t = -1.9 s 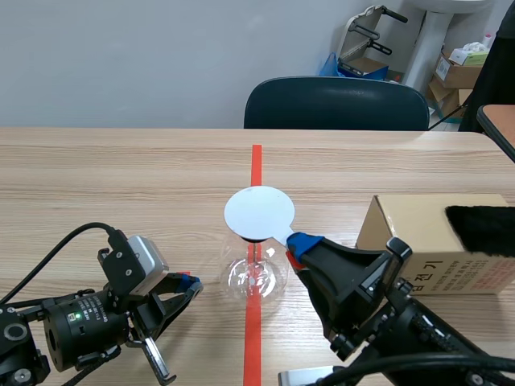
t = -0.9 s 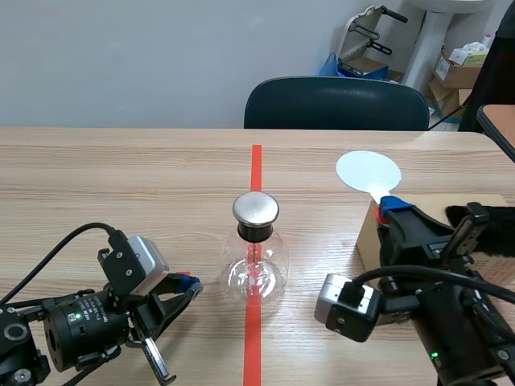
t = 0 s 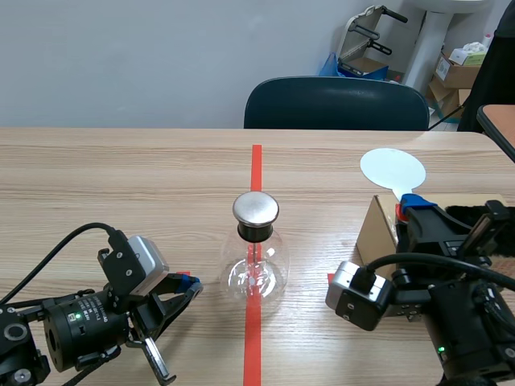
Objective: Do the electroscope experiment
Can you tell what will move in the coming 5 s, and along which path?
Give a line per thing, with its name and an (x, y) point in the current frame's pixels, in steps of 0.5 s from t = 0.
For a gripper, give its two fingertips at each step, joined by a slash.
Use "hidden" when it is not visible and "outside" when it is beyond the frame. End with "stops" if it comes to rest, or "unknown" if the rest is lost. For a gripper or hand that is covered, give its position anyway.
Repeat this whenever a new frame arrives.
white paddle with red handle: (394, 176) (394, 176) (390, 177) (388, 177) (415, 174) (440, 178) (429, 214) (427, 227) (429, 227) (428, 231) (428, 232)
robot's left gripper: (199, 285)/(199, 285) (199, 285)/(199, 285) (197, 285)/(197, 285) (197, 285)/(197, 285) (187, 285)/(192, 293) (170, 255)/(183, 291) (148, 265)/(149, 326) (110, 278)/(97, 346) (59, 279)/(22, 358) (58, 288)/(17, 372) (60, 285)/(28, 370)
robot's right gripper: (406, 207)/(407, 206) (406, 207)/(406, 206) (402, 207)/(402, 206) (401, 208)/(401, 207) (414, 208)/(414, 207) (457, 214)/(457, 213) (439, 250)/(439, 249) (445, 256)/(445, 255) (445, 256)/(445, 255) (435, 272)/(457, 236) (429, 280)/(464, 225)

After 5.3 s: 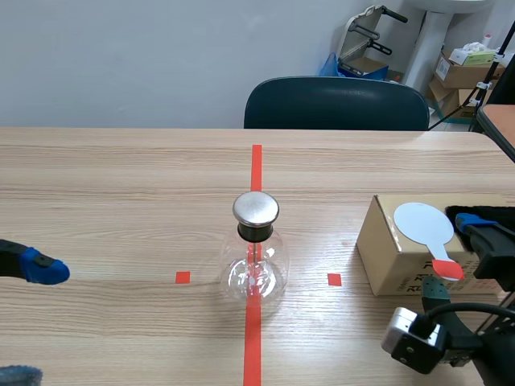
robot's left gripper: (61, 278)/(36, 360) (61, 277)/(36, 360) (61, 277)/(36, 360) (61, 275)/(39, 357) (61, 275)/(39, 357) (61, 275)/(39, 357) (61, 275)/(39, 357) (66, 275)/(46, 356) (96, 292)/(95, 325) (74, 178)/(86, 191) (57, 182)/(86, 203)
robot's right gripper: (429, 280)/(464, 225) (429, 280)/(464, 225) (429, 280)/(464, 225) (429, 280)/(464, 225) (429, 281)/(463, 225) (429, 281)/(463, 225) (429, 281)/(463, 225) (429, 281)/(463, 225) (432, 304)/(466, 249) (448, 347)/outside (479, 295)/outside

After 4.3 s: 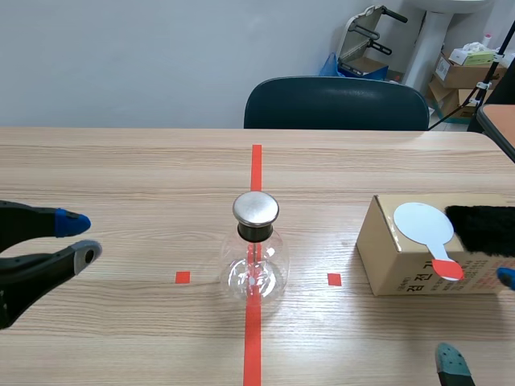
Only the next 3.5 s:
robot's left gripper: (88, 225)/(97, 243) (55, 167)/(72, 179) (61, 181)/(96, 205) (51, 147)/(89, 172) outside/(38, 184) outside/(35, 206) outside/(31, 199) outside/(32, 200)
robot's right gripper: (446, 351)/(506, 283) (465, 320)/outside (478, 309)/outside (431, 309)/(470, 215) (414, 318)/(454, 227) stops

